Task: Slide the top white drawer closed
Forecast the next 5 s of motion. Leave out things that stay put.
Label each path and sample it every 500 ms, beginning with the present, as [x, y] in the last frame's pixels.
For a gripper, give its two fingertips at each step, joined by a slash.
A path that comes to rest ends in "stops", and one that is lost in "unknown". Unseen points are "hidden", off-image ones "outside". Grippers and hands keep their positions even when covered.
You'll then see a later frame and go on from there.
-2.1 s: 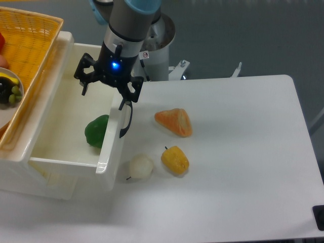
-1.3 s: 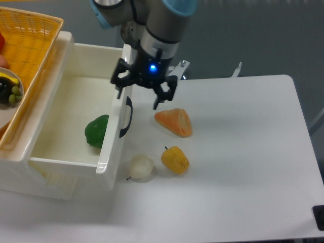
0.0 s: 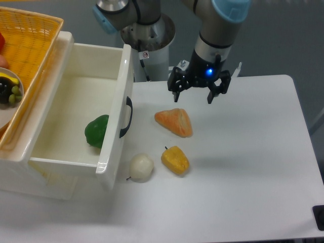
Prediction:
top white drawer with black handle: [84, 113] [84, 113] [84, 113] [84, 113] [84, 113] [84, 113] [84, 113] [84, 113] [79, 114] [73, 115] [66, 114]
green bell pepper: [98, 132] [98, 132] [98, 132] [98, 132] [98, 132] [98, 132] [98, 132] [98, 132] [92, 132] [85, 133] [76, 132]
gripper: [205, 102]/[174, 100] [216, 108]/[186, 108] [208, 114]/[180, 114] [200, 119]/[172, 118] [189, 126]/[162, 124] [178, 131]/[151, 128] [170, 133]/[143, 130] [166, 134]/[139, 130] [159, 135]/[132, 130] [153, 135]/[126, 130] [146, 135]/[119, 129]

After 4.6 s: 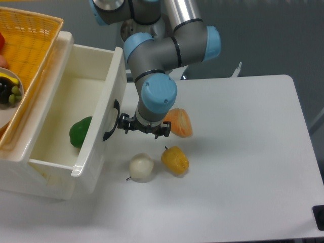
top white drawer with black handle: [72, 115] [64, 114] [56, 112] [50, 110] [46, 109] [43, 109] [41, 108] stops
green bell pepper: [83, 133] [75, 132] [66, 130] [60, 129] [55, 128] [52, 128] [50, 127] stops
gripper: [152, 135]/[125, 130] [145, 135]/[117, 129] [135, 134]/[108, 128] [130, 134]/[103, 126] [125, 134]/[98, 126] [123, 134]/[96, 125] [121, 133]/[94, 125] [121, 133]/[93, 124] [120, 132]/[93, 124] [126, 133]/[99, 125] [158, 133]/[130, 125]

